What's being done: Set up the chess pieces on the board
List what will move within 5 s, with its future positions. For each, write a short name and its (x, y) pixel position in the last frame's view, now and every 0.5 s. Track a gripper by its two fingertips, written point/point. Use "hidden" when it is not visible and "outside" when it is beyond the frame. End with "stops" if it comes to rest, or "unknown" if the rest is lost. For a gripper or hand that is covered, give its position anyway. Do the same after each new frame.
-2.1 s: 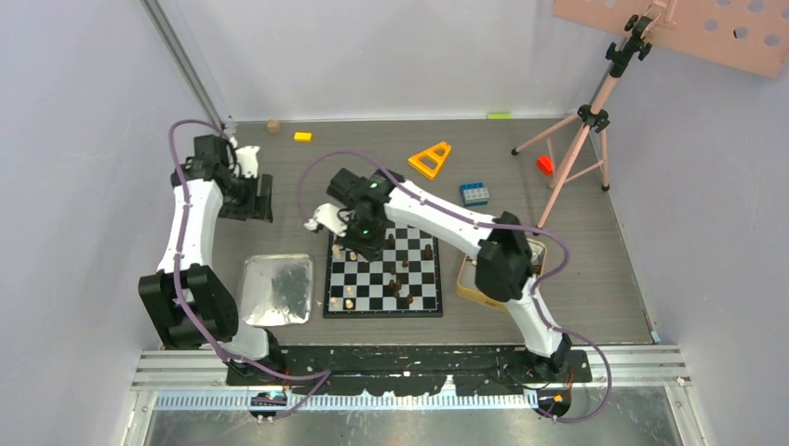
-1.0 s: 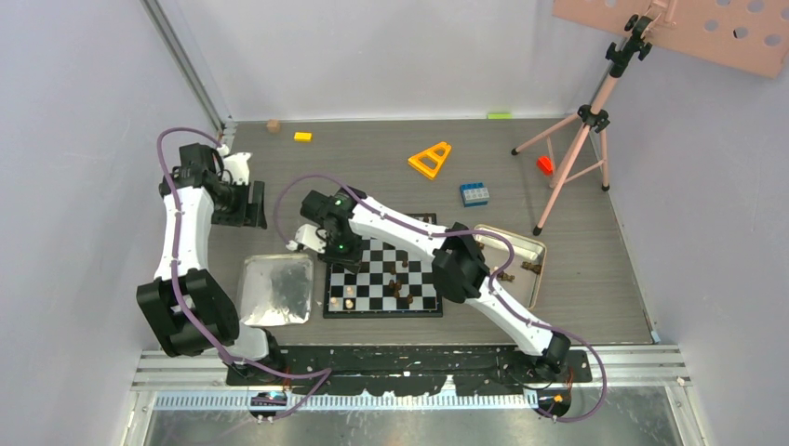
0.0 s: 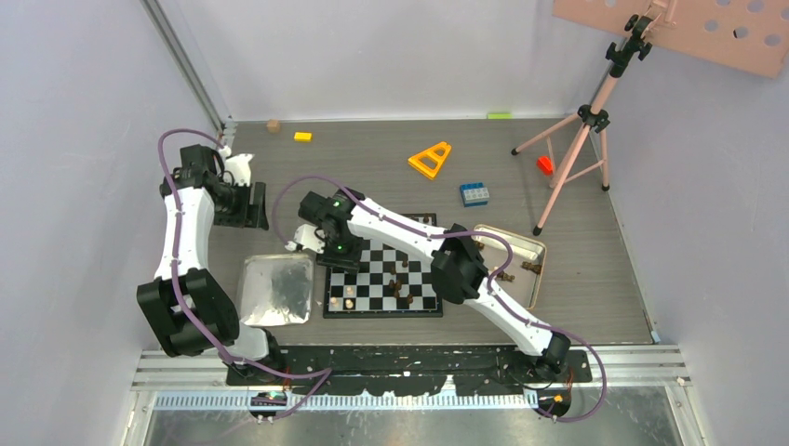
robot's left gripper: (244, 225)/(267, 226) (252, 225)/(273, 227) (268, 213)/(288, 216) (272, 210)/(293, 213) (273, 211)/(293, 214) (273, 211)/(293, 214) (273, 211)/(293, 214) (263, 213)/(287, 215) (245, 218)/(269, 216) stops
robot's right gripper: (355, 274)/(356, 263) (370, 275)/(372, 264) (475, 246)/(483, 239) (491, 259)/(498, 254) (492, 270)/(499, 264) (494, 271)/(497, 269) (490, 249)/(493, 247) (411, 238)/(413, 234) (358, 272)/(359, 268) (355, 280)/(355, 276) (352, 281)/(352, 277)

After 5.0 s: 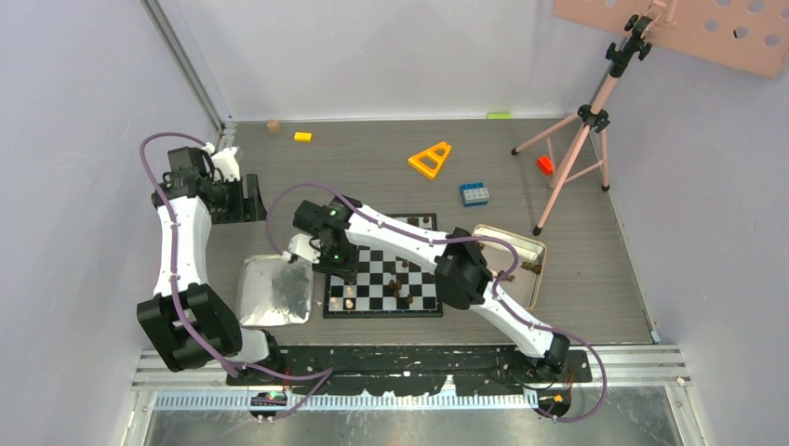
light wooden pawn: hidden (491, 274) (491, 274) (491, 274) hidden (491, 274) (491, 274) (491, 274) (485, 264) (469, 236) (458, 219)
tall light wooden chess piece: hidden hidden hidden hidden hidden (480, 266) (480, 266) (480, 266) (478, 260) (472, 240) (463, 225)
robot's left gripper: (243, 218)/(267, 216) (243, 218)/(267, 216) (243, 218)/(267, 216) (244, 218)/(267, 216) (247, 217)/(270, 215) (271, 208)/(292, 210) (293, 205)/(312, 212) (292, 207)/(312, 214) (299, 207)/(317, 215) (371, 209)/(382, 220) (434, 203)/(442, 206)
robot's right gripper: (351, 281)/(352, 277) (351, 282)/(352, 278) (351, 281)/(352, 277) (350, 284)/(351, 274) (355, 267)/(357, 254) (475, 247)/(483, 239) (488, 270)/(495, 262) (486, 274)/(492, 268) (491, 271)/(494, 267) (483, 252)/(486, 249) (462, 229)/(464, 225)

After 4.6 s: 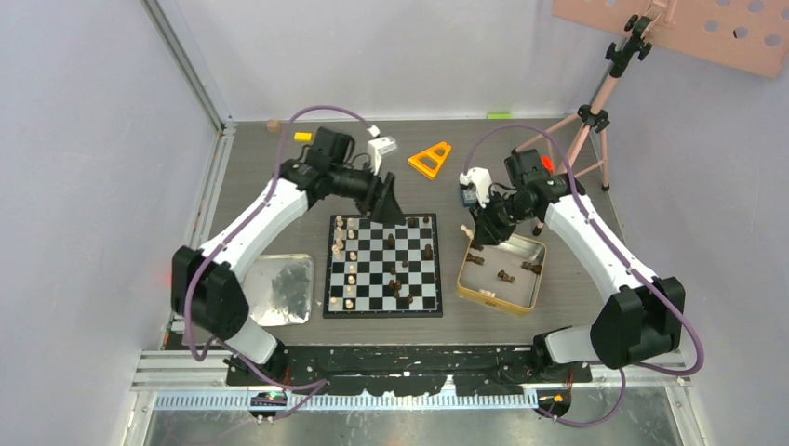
light wooden pawn: (465, 228) (455, 215) (451, 213) (452, 214) (420, 206) hidden hidden (353, 245) stops
tall light wooden chess piece: (471, 234) (460, 222) (456, 218) (457, 219) (462, 228) (464, 234) stops
robot's left gripper: (397, 210)/(407, 220) (439, 204)/(446, 205) (449, 206)/(455, 206) (451, 210)/(455, 210) (443, 206)/(443, 207) (371, 218)/(372, 219) (357, 235)/(358, 236) (355, 240)/(356, 242) stops
robot's right gripper: (476, 242)/(478, 239) (460, 227)/(462, 224) (457, 226)/(460, 223) (458, 226)/(460, 222) (461, 228)/(463, 224) (466, 239)/(469, 236) stops

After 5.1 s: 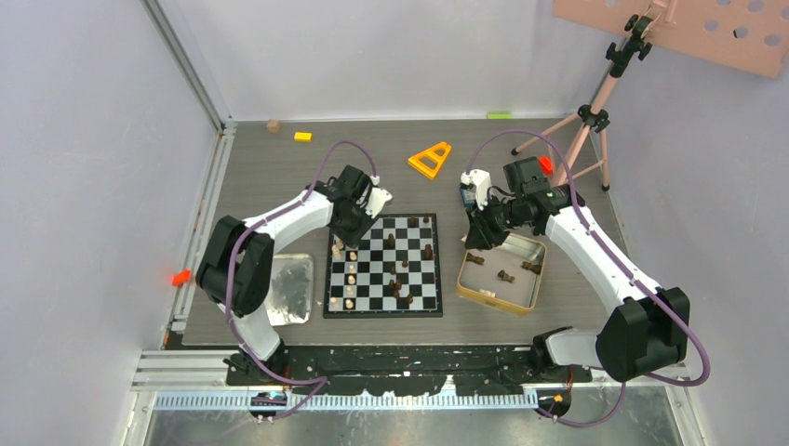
tall light wooden chess piece: (466, 238) (454, 237) (442, 235) (432, 226) (430, 224) (429, 223) (426, 216) (423, 207) (420, 199) (417, 196) (414, 195)
robot's left gripper: (351, 241)/(356, 245) (351, 231)/(359, 238) (398, 211)/(410, 220) (421, 219)/(432, 217) (428, 220)/(433, 217) (432, 218)/(433, 217) (419, 210)/(420, 209) (411, 200)/(411, 198) (412, 191)/(412, 190) stops
robot's right gripper: (467, 245)/(470, 242) (467, 246)/(469, 243) (443, 241)/(445, 237) (432, 231)/(434, 227) (431, 228)/(433, 224) (431, 228)/(434, 224) (435, 223)/(446, 209) (425, 209)/(434, 203) (418, 194)/(421, 193) stops

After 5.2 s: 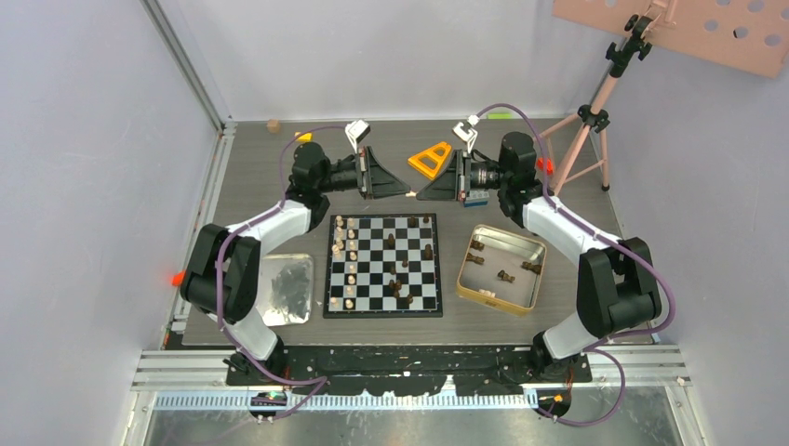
tall light wooden chess piece: (413, 195) (413, 199) (412, 203) (388, 232) hidden hidden hidden hidden hidden (335, 280) (335, 280)
robot's left gripper: (409, 188)/(409, 187) (406, 197)/(406, 197) (397, 206)/(400, 205) (297, 186)/(314, 186) (239, 221)/(265, 214) (217, 229)/(242, 219) (218, 229)/(243, 219) (219, 230)/(243, 220) (220, 230)/(244, 220) (221, 231)/(245, 220) (241, 221)/(265, 215)
robot's right gripper: (419, 195)/(419, 196) (420, 195)/(420, 196) (423, 195)/(424, 195) (386, 231)/(388, 227) (343, 271)/(344, 266) (333, 281)/(334, 277) (335, 279)/(335, 275) (335, 279)/(335, 274) (334, 279)/(335, 275) (332, 284)/(334, 268) (363, 235)/(371, 217)

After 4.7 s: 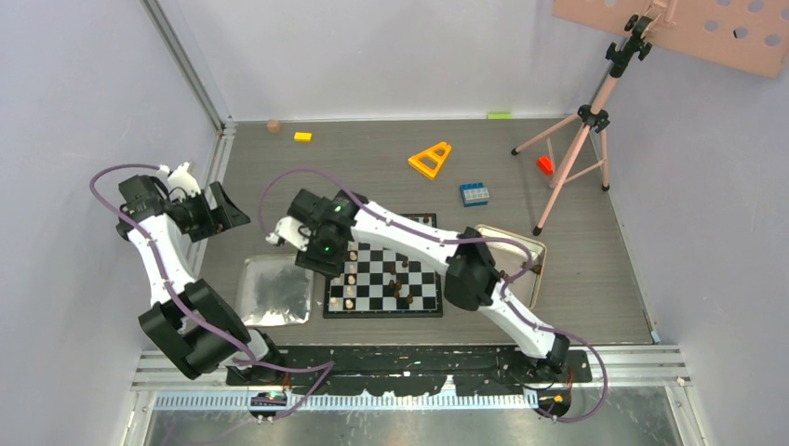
dark brown chess piece: hidden (390, 240) (390, 240) (390, 240) (390, 240) (390, 240) (390, 240) (390, 240) (390, 240) (401, 239) (420, 240)
robot's left gripper: (224, 228)/(248, 218) (269, 213)/(293, 216) (297, 203)/(320, 215) (309, 183)/(331, 196) (310, 184)/(333, 198) (324, 188)/(345, 204) (339, 208)/(357, 225) (300, 200)/(323, 213) stops
robot's right gripper: (331, 275)/(335, 258) (413, 221)/(423, 206) (493, 251)/(507, 242) (508, 236)/(525, 224) (507, 232)/(521, 221) (467, 252)/(476, 240) (400, 230)/(408, 217) (384, 236)/(392, 224) (386, 241)/(391, 233) (394, 239)/(396, 236) (421, 234)/(423, 231)

